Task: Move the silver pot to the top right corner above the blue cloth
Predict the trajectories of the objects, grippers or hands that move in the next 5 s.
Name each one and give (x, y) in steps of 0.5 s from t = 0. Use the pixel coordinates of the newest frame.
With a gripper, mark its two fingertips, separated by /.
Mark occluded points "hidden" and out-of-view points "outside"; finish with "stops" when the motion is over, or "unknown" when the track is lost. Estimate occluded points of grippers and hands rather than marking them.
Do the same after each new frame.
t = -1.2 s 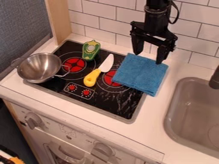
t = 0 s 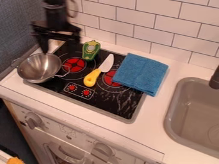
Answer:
silver pot: (40, 68) (40, 68) (41, 68) (41, 68) (41, 68) (41, 68) (43, 67) (45, 66) (48, 65) stops
black robot gripper: (45, 53)/(69, 56) (37, 63)/(62, 64) (34, 65)/(60, 64) (34, 58)/(60, 55) (45, 59)/(70, 57) (52, 66)/(75, 70) (56, 71)/(77, 78) (53, 73)/(74, 79) (50, 75)/(71, 80) (57, 67)/(78, 71) (64, 58)/(85, 62)

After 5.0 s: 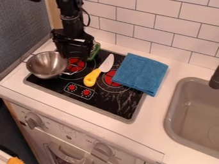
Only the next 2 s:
silver pot: (48, 65) (48, 66) (44, 66) (72, 57) (89, 52)
black robot gripper: (64, 58)/(85, 62) (55, 65)/(76, 69) (57, 69)/(66, 72) (82, 59)/(89, 61) (97, 52)/(102, 55)

